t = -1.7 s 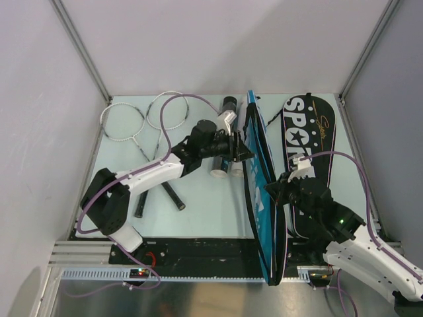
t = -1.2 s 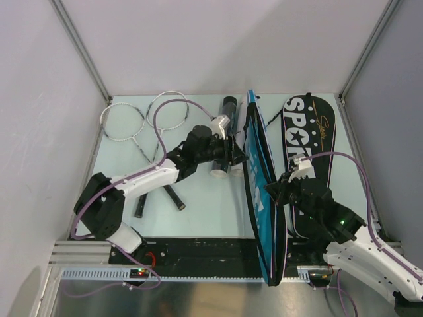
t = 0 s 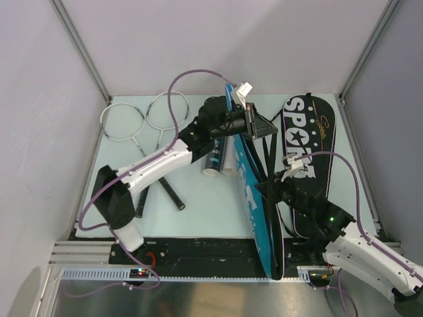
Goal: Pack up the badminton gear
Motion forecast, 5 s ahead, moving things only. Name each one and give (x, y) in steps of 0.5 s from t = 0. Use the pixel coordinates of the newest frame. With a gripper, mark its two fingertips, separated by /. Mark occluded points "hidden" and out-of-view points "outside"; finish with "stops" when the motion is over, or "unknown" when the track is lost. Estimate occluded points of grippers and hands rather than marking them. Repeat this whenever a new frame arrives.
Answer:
blue racket bag: (258, 184) (260, 190) (260, 192) (259, 193) (259, 194) (259, 194) (259, 194) (259, 194) (259, 193) (263, 190) (266, 188)
black shuttlecock tube: (217, 135) (205, 134) (195, 133) (192, 133) (194, 133) (198, 134) stops
robot's left gripper: (276, 130)/(277, 130) (261, 128)/(269, 130) (228, 112)/(238, 113) (231, 122)/(237, 121) (238, 118)/(242, 117) (239, 119)/(242, 118) (238, 118)/(240, 117) (241, 118)/(241, 118) (240, 121)/(240, 121) (242, 125)/(242, 125) (244, 131)/(245, 130)

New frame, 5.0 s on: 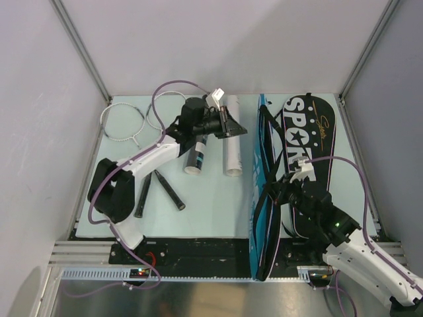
robot's left gripper: (245, 131)/(246, 131) (242, 112)/(246, 111) (245, 114)/(249, 112) (247, 113)/(250, 112) (248, 114)/(251, 113) (250, 112)/(250, 112) (248, 117)/(248, 117) (251, 121)/(251, 121) (259, 133)/(259, 133) (246, 118)/(251, 117) (245, 115)/(254, 118)

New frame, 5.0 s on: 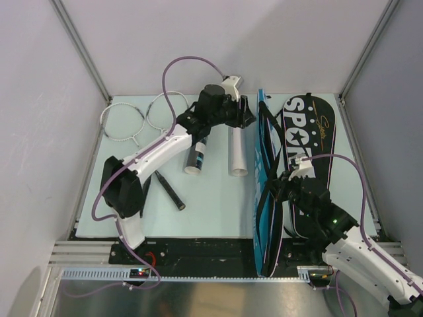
robot's left gripper: (245, 115)/(254, 118) (249, 122)/(258, 125) (250, 125)/(258, 127) (250, 123)/(255, 125) (250, 123)/(252, 124) (251, 121)/(251, 121) (252, 121)/(252, 121) (256, 128)/(256, 128) (260, 150)/(260, 150) (249, 137)/(255, 139) (252, 131)/(261, 133)
robot's right gripper: (267, 181)/(267, 181) (268, 187)/(268, 187) (268, 190)/(268, 190) (267, 190)/(267, 190) (266, 190)/(266, 190) (266, 190)/(266, 190) (267, 189)/(267, 189) (267, 187)/(267, 187) (269, 182)/(269, 182) (267, 184)/(267, 184) (268, 187)/(268, 187)

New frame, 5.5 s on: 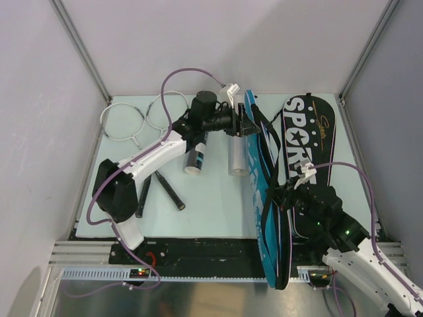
blue racket bag: (269, 189) (268, 189) (268, 188) (267, 188) (267, 188) (267, 187) (268, 186) (270, 182) (270, 179) stops
robot's left gripper: (252, 128)/(260, 130) (255, 129)/(261, 130) (253, 130)/(258, 131) (258, 130)/(261, 130) (259, 132)/(261, 131) (260, 130)/(260, 130) (257, 138)/(257, 138) (262, 151)/(262, 151) (265, 167)/(265, 167) (265, 171)/(265, 171) (264, 171)/(264, 171)
robot's right gripper: (268, 189)/(268, 189) (267, 189)/(267, 189) (265, 189)/(265, 189) (264, 189)/(264, 189) (264, 189)/(264, 189) (265, 187)/(265, 187) (267, 185)/(267, 185) (269, 182)/(269, 182) (270, 178)/(270, 178) (272, 171)/(277, 171) (272, 167)/(280, 166)

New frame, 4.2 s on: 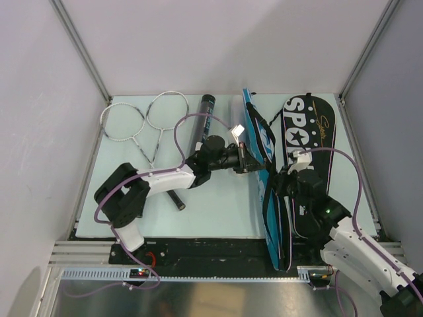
blue racket bag: (269, 178) (268, 179) (267, 179) (266, 180) (265, 173) (266, 169) (271, 159) (275, 146) (280, 139) (281, 138) (281, 143)
robot's left gripper: (265, 168)/(265, 168) (265, 171)/(265, 171) (264, 171)/(264, 171) (263, 171)/(263, 171) (265, 176)/(265, 176) (268, 195)/(268, 195) (271, 218)/(271, 218) (268, 224)/(268, 224) (258, 232)/(258, 232) (247, 230)/(248, 232) (202, 167)/(222, 176)
robot's right gripper: (270, 178)/(270, 178) (276, 166)/(283, 166) (265, 162)/(277, 161) (260, 153)/(265, 152) (263, 145)/(263, 145) (268, 142)/(268, 142) (277, 134)/(277, 134) (285, 122)/(285, 122) (290, 117)/(290, 117) (293, 113)/(293, 113) (286, 120)/(286, 120)

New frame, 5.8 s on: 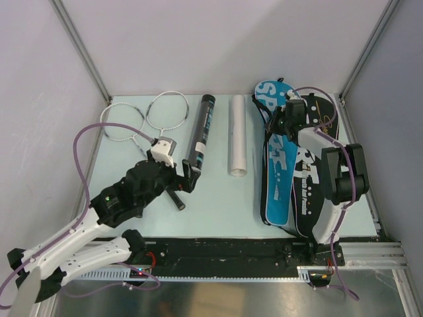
blue racket bag: (276, 147) (274, 149) (275, 149) (275, 149) (275, 149) (284, 149) (291, 149) (294, 149) stops
black racket bag: (311, 158) (312, 158) (312, 158) (312, 158) (313, 158) (339, 143) (329, 128) (330, 108) (346, 69) (331, 54) (303, 91)
robot's left gripper: (176, 164)/(198, 171) (167, 165)/(190, 173) (162, 163)/(186, 171) (155, 161)/(180, 167) (155, 160)/(180, 166) (165, 165)/(189, 171) (171, 167)/(194, 173) (175, 168)/(198, 173) (179, 167)/(202, 172) (181, 164)/(203, 167) (181, 160)/(203, 162)
robot's right gripper: (266, 126)/(270, 127) (303, 124)/(317, 130) (328, 157)/(342, 165) (324, 167)/(335, 174) (331, 171)/(331, 171) (356, 148)/(356, 148) (349, 124)/(349, 124) (352, 104)/(352, 104) (383, 71)/(383, 71) (372, 62)/(372, 62) (307, 100)/(307, 100)

